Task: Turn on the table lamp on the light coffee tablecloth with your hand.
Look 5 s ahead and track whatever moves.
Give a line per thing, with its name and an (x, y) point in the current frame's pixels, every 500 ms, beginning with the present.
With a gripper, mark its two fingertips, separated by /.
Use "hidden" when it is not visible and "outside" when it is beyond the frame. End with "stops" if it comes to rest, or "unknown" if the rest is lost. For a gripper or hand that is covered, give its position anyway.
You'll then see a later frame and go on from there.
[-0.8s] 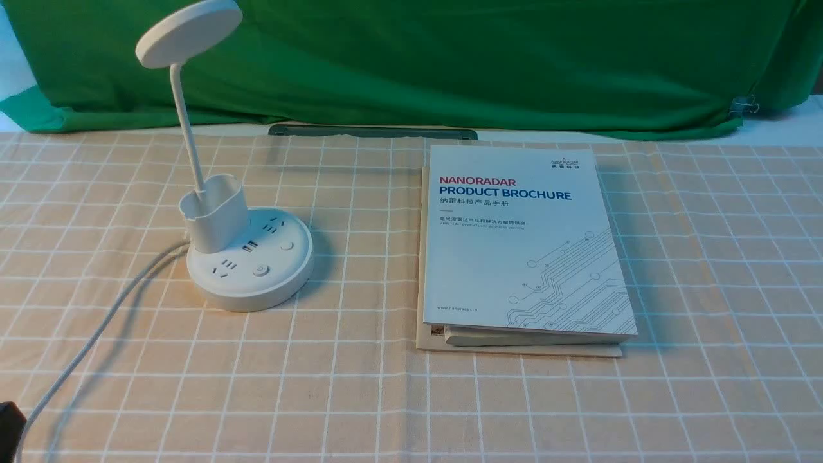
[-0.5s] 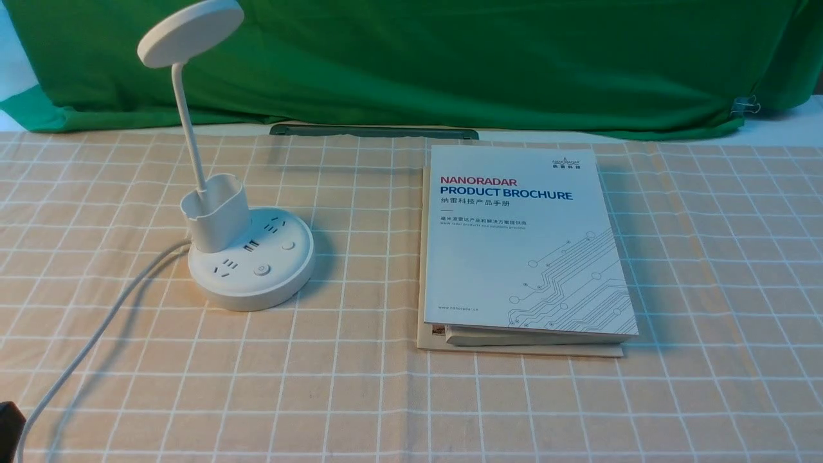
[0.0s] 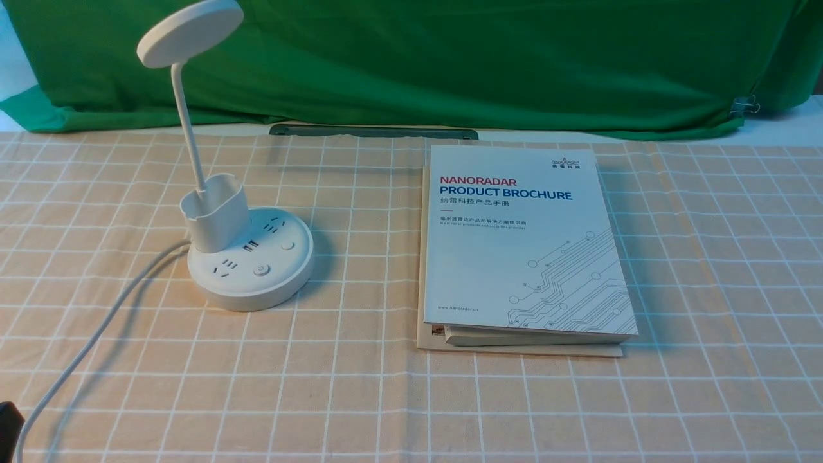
robot's left gripper: (15, 411)/(15, 411) (6, 398)/(7, 398) outside outside (217, 287)/(217, 287) (342, 256)/(342, 256) (314, 230)/(314, 230) (307, 234)/(308, 234) (307, 240)/(307, 240) (309, 245)/(309, 245) (314, 216)/(314, 216)

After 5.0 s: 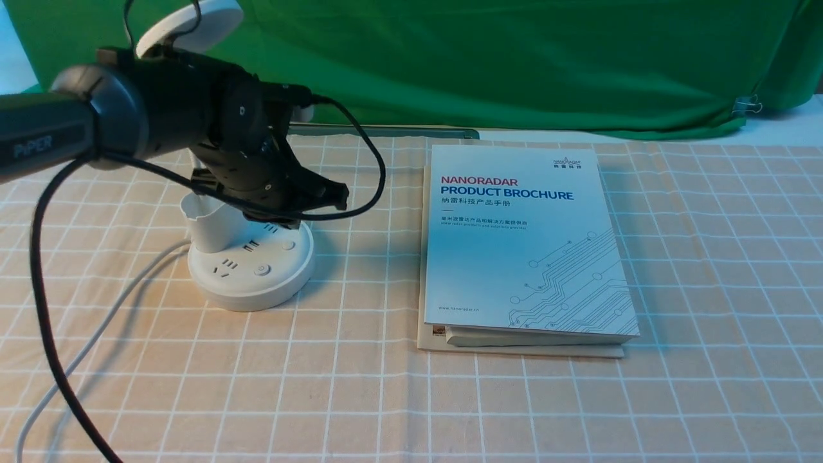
robot's left gripper: (314, 216)/(314, 216) (309, 233)/(309, 233) (305, 232)/(306, 232) (310, 226)/(311, 226) (386, 295)/(386, 295) (293, 237)/(293, 237) (103, 261)/(104, 261) (6, 363)/(7, 364) (41, 415)/(41, 415) stops

